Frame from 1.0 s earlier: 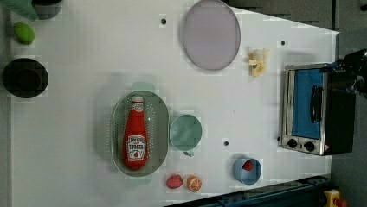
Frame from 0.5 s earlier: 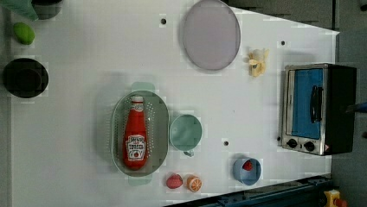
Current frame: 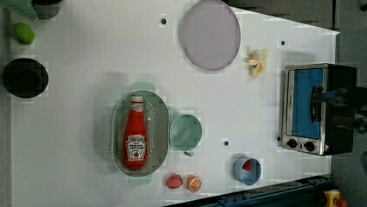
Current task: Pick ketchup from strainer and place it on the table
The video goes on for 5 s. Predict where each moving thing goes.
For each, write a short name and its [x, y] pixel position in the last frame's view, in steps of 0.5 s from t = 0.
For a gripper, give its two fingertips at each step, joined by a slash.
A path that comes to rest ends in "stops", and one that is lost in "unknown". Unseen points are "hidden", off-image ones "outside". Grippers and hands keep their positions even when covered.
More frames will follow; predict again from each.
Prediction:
red ketchup bottle: [135, 136] [135, 136] [135, 136] [135, 136] [136, 136] [137, 136] [136, 143] [145, 152] [182, 137] [230, 110] [278, 83]
black robot gripper: [313, 100]/[331, 121] [202, 125]/[217, 126] [170, 131]/[187, 131] [138, 137]/[157, 137] [126, 139]/[146, 138] [126, 137]/[146, 137] [122, 145]/[144, 144] [130, 154]/[153, 152] [167, 139]/[189, 138] [216, 111]/[237, 113] [266, 83]/[285, 87]

